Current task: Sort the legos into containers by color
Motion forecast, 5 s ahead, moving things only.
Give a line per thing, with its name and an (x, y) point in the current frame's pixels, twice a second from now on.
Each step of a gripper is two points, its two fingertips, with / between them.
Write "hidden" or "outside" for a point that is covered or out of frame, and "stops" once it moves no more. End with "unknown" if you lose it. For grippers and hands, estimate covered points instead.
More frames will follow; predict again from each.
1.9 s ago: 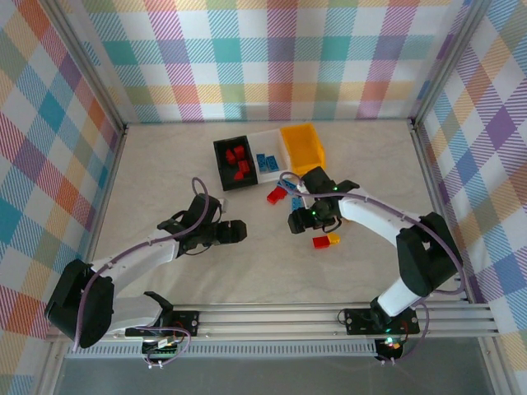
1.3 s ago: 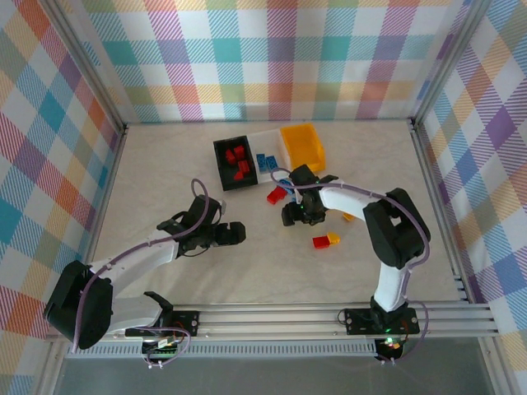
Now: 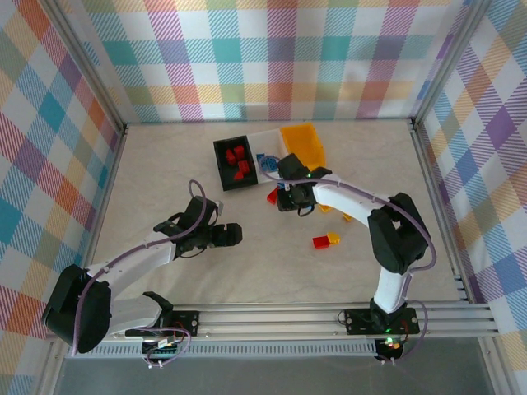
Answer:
blue lego brick: hidden (309, 198) (309, 198) (309, 198) hidden (309, 199) hidden hidden hidden (266, 160) (266, 160)
robot's right gripper: (284, 204)/(293, 202) (265, 157)/(274, 155) (264, 150)/(277, 147) (294, 195)/(312, 192) (297, 206)/(316, 204) (300, 202)/(317, 201) (305, 205)/(313, 205) (281, 161)/(288, 161) (263, 154)/(274, 153) (280, 178)/(294, 173) (281, 194)/(294, 187)

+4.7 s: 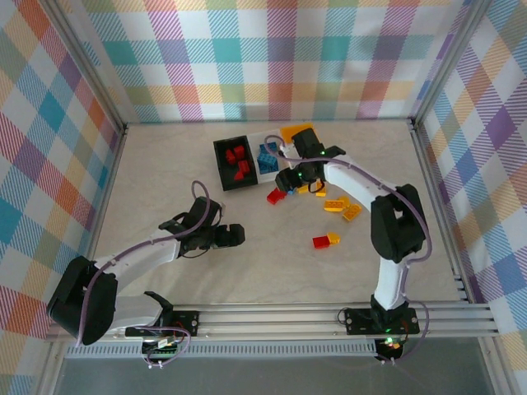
blue lego brick: (287, 186) hidden (287, 186) (291, 192) (295, 191) hidden hidden (268, 151) stops
robot's left gripper: (219, 239)/(241, 236) (216, 238)/(238, 235) (216, 239)/(238, 236) (215, 240)/(237, 238) (215, 239)/(237, 237) (215, 241)/(238, 239) (217, 238)/(239, 237) (243, 234)/(265, 236) (300, 237)/(318, 247) (306, 236)/(321, 249) (309, 236)/(323, 253)
robot's right gripper: (281, 185)/(294, 178) (281, 189)/(294, 182) (281, 187)/(294, 181) (283, 189)/(291, 186) (293, 198)/(301, 195) (272, 152)/(281, 149) (265, 157)/(276, 154) (315, 204)/(337, 203) (339, 214)/(364, 220) (347, 211)/(370, 220) (349, 211)/(372, 220)

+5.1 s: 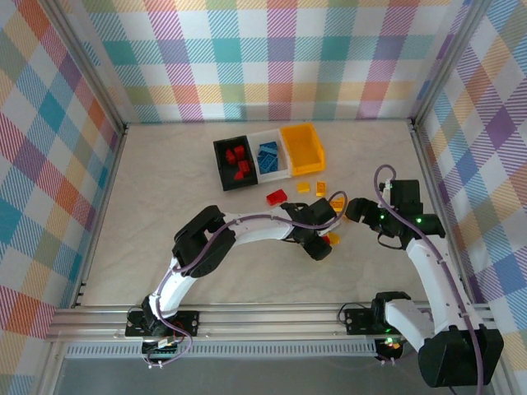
red lego brick: (321, 242) (322, 241) hidden hidden hidden hidden (233, 166) (235, 171) stops
robot's left gripper: (309, 236)/(323, 252) (313, 237)/(323, 249) (318, 238)/(325, 247) (307, 242)/(312, 249) (260, 201)/(268, 205) (232, 155)/(240, 156) (226, 151)/(241, 153) (218, 149)/(237, 150) (215, 177)/(234, 177) (229, 201)/(248, 203) (242, 230)/(260, 234)
robot's right gripper: (351, 210)/(373, 220) (350, 211)/(372, 221) (349, 211)/(371, 221) (345, 213)/(365, 222) (326, 217)/(345, 224) (326, 224)/(347, 230) (324, 238)/(347, 244) (323, 236)/(342, 239) (324, 235)/(336, 236) (315, 198)/(327, 200) (295, 149)/(306, 150)

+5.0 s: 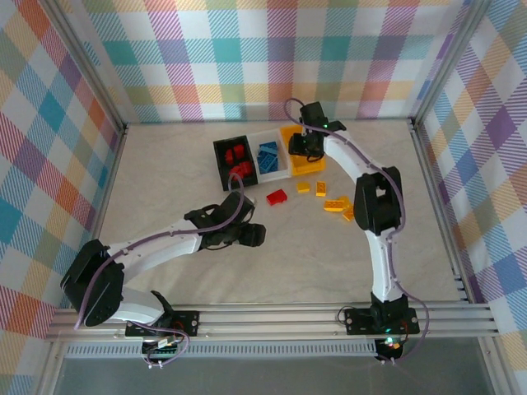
yellow lego brick: (321, 189) (321, 189) (321, 189) (321, 189) hidden hidden hidden hidden (306, 145) stops
long yellow lego brick: (333, 206) (333, 206) (333, 206) (333, 206) (333, 206) (333, 206) (333, 206) (333, 206) (332, 205) (327, 204) (323, 203)
long yellow lego brick: (352, 212) (352, 212) (352, 212) (352, 212) (352, 212) (352, 212) (352, 212) (352, 212) (351, 211) (345, 206) (341, 207)
robot's right gripper: (295, 149)/(306, 150) (302, 156)/(321, 157) (313, 194)/(331, 194) (316, 191)/(325, 190) (317, 175)/(324, 174) (303, 146)/(311, 146) (307, 145)/(319, 144) (325, 204)/(350, 205) (325, 208)/(347, 209) (320, 201)/(336, 201) (311, 201)/(330, 201)

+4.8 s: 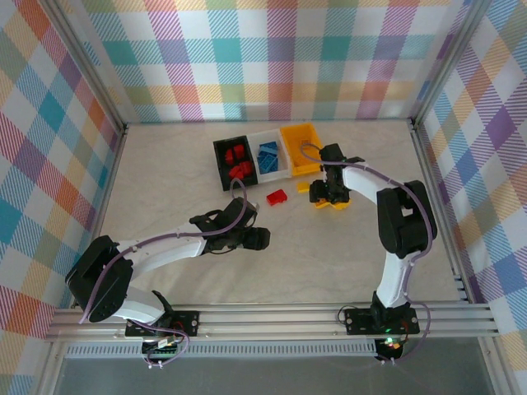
long yellow lego brick: (324, 202) (320, 203) (318, 206) (311, 184) (304, 162) (303, 158) stops
long yellow lego brick: (342, 202) (341, 215) (341, 215) (341, 215) (341, 215) (341, 215) (341, 215) (341, 214) (342, 212) hidden hidden
robot's left gripper: (246, 235)/(265, 238) (244, 235)/(263, 239) (243, 236)/(262, 239) (242, 236)/(261, 240) (236, 239)/(256, 242) (237, 236)/(256, 239) (244, 235)/(263, 238) (242, 236)/(262, 239) (242, 236)/(261, 239) (240, 238)/(259, 241) (234, 237)/(254, 240)
robot's right gripper: (315, 199)/(334, 199) (309, 201)/(326, 201) (308, 203)/(324, 203) (298, 144)/(314, 144) (292, 139)/(310, 137) (311, 159)/(337, 159) (328, 212)/(355, 213) (327, 214)/(351, 215) (330, 211)/(347, 212) (306, 148)/(324, 149) (294, 138)/(312, 140)

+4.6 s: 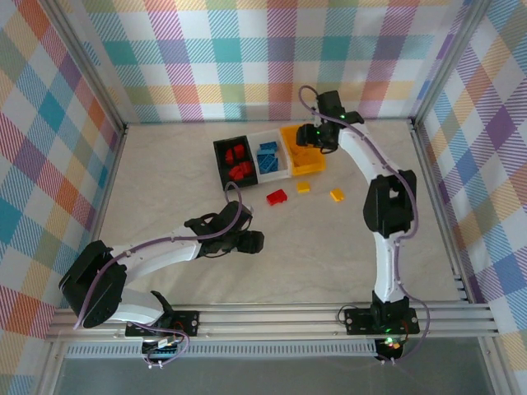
robot's left gripper: (239, 238)/(259, 241) (234, 236)/(254, 239) (234, 233)/(255, 236) (232, 226)/(252, 225) (233, 226)/(253, 226) (233, 227)/(253, 226) (232, 229)/(252, 228) (230, 231)/(250, 230) stops
robot's right gripper: (302, 141)/(319, 143) (293, 138)/(312, 140) (304, 151)/(327, 152) (322, 195)/(344, 195) (329, 194)/(350, 194) (331, 193)/(345, 193) (332, 191)/(342, 191) (317, 155)/(332, 156) (329, 191)/(345, 192) (332, 196)/(343, 196) (331, 193)/(339, 193)

